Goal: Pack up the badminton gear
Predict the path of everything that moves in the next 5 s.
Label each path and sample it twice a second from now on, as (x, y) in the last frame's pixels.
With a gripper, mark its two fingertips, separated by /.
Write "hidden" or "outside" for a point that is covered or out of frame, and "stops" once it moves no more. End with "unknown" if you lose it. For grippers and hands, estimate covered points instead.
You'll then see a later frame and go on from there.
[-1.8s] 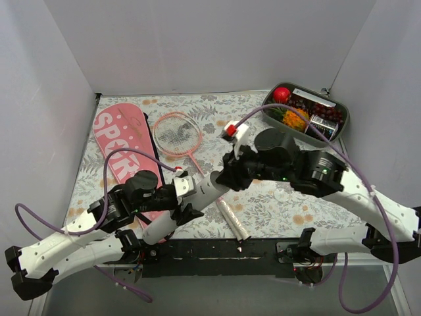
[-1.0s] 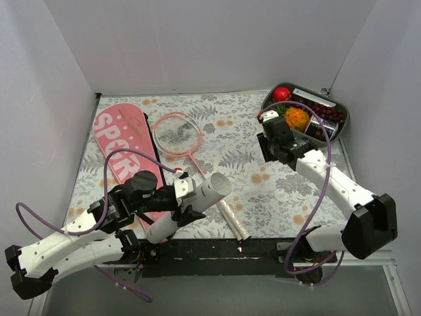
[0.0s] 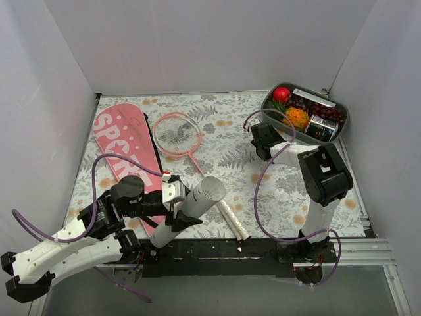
white shuttlecock: (257, 151) (257, 151) (265, 137) (255, 143) (244, 160) (238, 181) (226, 189) hidden hidden hidden hidden
robot's left gripper: (201, 200)/(203, 221) (203, 202)/(205, 223) (204, 201)/(207, 222) (209, 201)/(212, 221) (208, 202)/(212, 222) (204, 201)/(207, 221) (203, 201)/(206, 221) (196, 204)/(200, 224) (200, 201)/(203, 222) (201, 201)/(205, 221) (199, 204)/(202, 225)
robot's right gripper: (274, 150)/(283, 142) (282, 144)/(283, 144) (280, 135)/(280, 135) (250, 129)/(250, 129) (247, 158)/(247, 158) (241, 180)/(241, 180) (217, 192)/(217, 192) (205, 208)/(205, 208) (209, 199)/(215, 189) (223, 193)/(223, 193) (205, 207)/(205, 207)

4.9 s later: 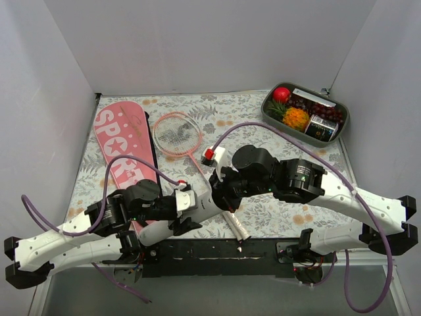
clear round tube lid: hidden hidden (282, 195) (282, 195) (282, 195) (282, 195) (281, 195) (279, 192) (262, 165) (245, 176) (231, 190)
robot's right gripper: (206, 206)/(206, 206) (216, 193)/(220, 187) (258, 167)/(271, 164) (268, 180)/(275, 180) (266, 182)/(274, 183) (271, 189)/(278, 190) (273, 193)/(276, 193) (275, 192)/(275, 192) (259, 152)/(259, 152) (248, 168)/(248, 168) (225, 192)/(225, 192)

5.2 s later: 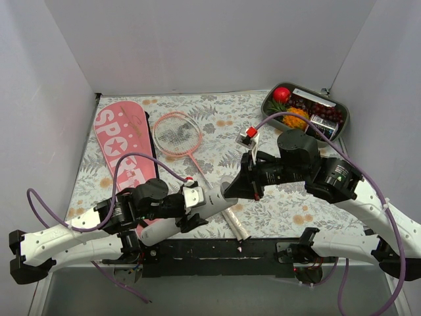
white shuttlecock tube: (188, 213) (187, 214) (186, 216) (185, 216) (185, 216) (185, 216) (185, 215) (183, 216) (181, 216) (180, 217) (184, 205)
robot's left gripper: (205, 202)/(209, 222) (204, 203)/(207, 224) (204, 203)/(207, 223) (204, 204)/(207, 224) (201, 205)/(204, 226) (203, 203)/(206, 224) (203, 203)/(206, 224) (201, 204)/(204, 224) (197, 205)/(200, 225) (197, 205)/(200, 226) (199, 194)/(204, 215)
robot's right gripper: (223, 194)/(223, 194) (220, 200)/(220, 200) (224, 204)/(224, 204) (222, 206)/(222, 206) (218, 213)/(219, 209) (220, 207)/(222, 201) (227, 194)/(227, 194) (216, 193)/(216, 193) (210, 195)/(210, 195) (219, 203)/(219, 203) (230, 192)/(230, 192)

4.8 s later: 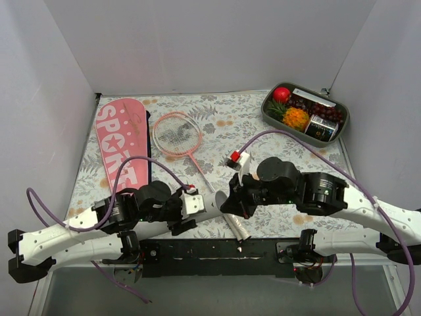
white shuttlecock tube: (179, 217) (194, 183) (231, 161) (248, 156) (256, 149) (263, 141) (270, 133) stops
clear round tube lid: (222, 201) (242, 160) (285, 158) (298, 163) hidden hidden hidden (312, 149) stops
robot's left gripper: (195, 205)/(198, 225) (204, 168)/(213, 188) (248, 149)/(251, 168) (266, 156)/(263, 170) (286, 140)/(283, 159) (282, 152)/(280, 173) (217, 143)/(241, 167) (150, 145)/(179, 144) (135, 137)/(154, 131) (141, 144)/(154, 142) (136, 149)/(147, 147)
robot's right gripper: (220, 209)/(220, 209) (271, 170)/(271, 170) (279, 172)/(279, 172) (275, 177)/(275, 177) (270, 180)/(270, 180) (272, 169)/(272, 169) (239, 147)/(245, 143) (212, 143)/(219, 139) (212, 164)/(217, 161) (211, 167)/(216, 164) (208, 169)/(212, 166)

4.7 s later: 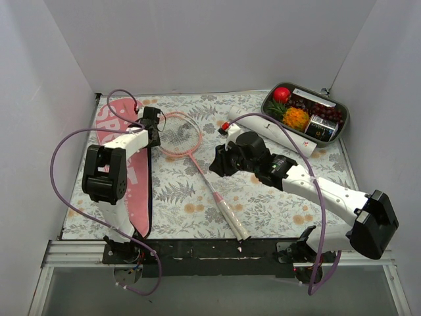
pink racket bag: (125, 159) (125, 159) (125, 159) (124, 158) (122, 157) (141, 157) (161, 157) (179, 157) (181, 156) (182, 156) (178, 152)
robot's left gripper: (139, 146)/(150, 144) (137, 150)/(149, 148) (139, 153)/(150, 151) (140, 151)/(143, 151) (137, 144)/(138, 144) (144, 139)/(145, 139) (167, 144)/(168, 144) (178, 152)/(179, 152) (178, 158)/(180, 159) (180, 158)/(181, 158) (180, 160)/(182, 161)
robot's right gripper: (210, 167)/(214, 164) (207, 169)/(211, 167) (206, 171)/(210, 169) (206, 173)/(209, 171) (206, 174)/(209, 173) (191, 180)/(195, 176) (185, 158)/(192, 155) (188, 149)/(197, 149) (189, 148)/(199, 149) (188, 141)/(197, 142) (183, 131)/(183, 131)

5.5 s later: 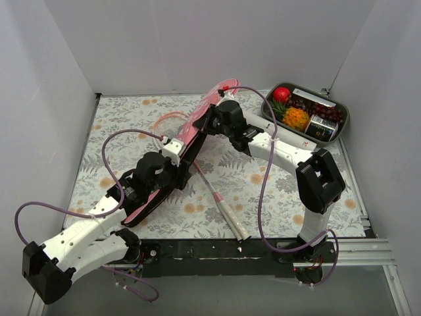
pink racket bag: (184, 149) (187, 146) (192, 143) (199, 138) (191, 137) (178, 138) (165, 140) (155, 139) stops
robot's left gripper: (179, 168)/(191, 174) (179, 170)/(192, 177) (164, 171)/(178, 177) (162, 172)/(176, 178) (170, 175)/(171, 175) (152, 155)/(154, 155) (139, 143)/(140, 143) (123, 142)/(124, 141) (123, 143)/(125, 143) (126, 145)/(128, 144) (128, 147)/(129, 146)
robot's right gripper: (194, 124)/(194, 124) (196, 123)/(196, 123) (199, 120)/(199, 120) (203, 118)/(203, 118) (206, 114)/(206, 114) (190, 116)/(202, 117) (218, 153)/(231, 147) (217, 177)/(230, 170) (205, 176)/(215, 168) (203, 181)/(212, 173) (204, 182)/(209, 177)

